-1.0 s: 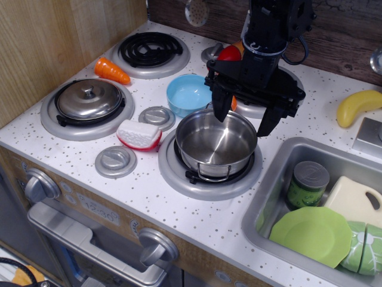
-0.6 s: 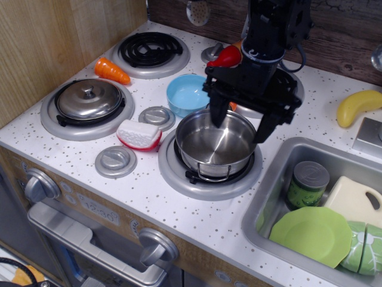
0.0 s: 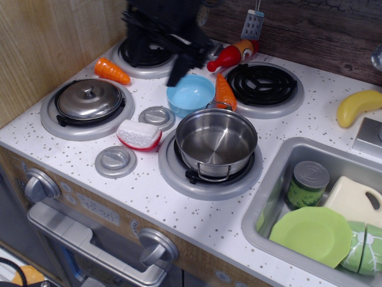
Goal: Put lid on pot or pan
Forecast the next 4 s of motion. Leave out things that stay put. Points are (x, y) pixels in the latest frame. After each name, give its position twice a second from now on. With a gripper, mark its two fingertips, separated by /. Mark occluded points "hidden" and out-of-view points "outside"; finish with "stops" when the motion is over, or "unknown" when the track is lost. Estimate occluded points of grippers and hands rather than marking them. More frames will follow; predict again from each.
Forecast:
steel pot lid: (89, 99) (89, 99) (89, 99) (89, 99) (89, 99) (96, 95) (107, 87) (128, 86) (186, 111)
black robot gripper: (134, 66)/(170, 86) (101, 67)/(131, 87) (84, 83)/(113, 100) (78, 84)/(105, 101) (73, 85)/(97, 101) (80, 82)/(100, 95) (95, 76)/(109, 85) (119, 77)/(129, 82) (178, 103)/(193, 109)

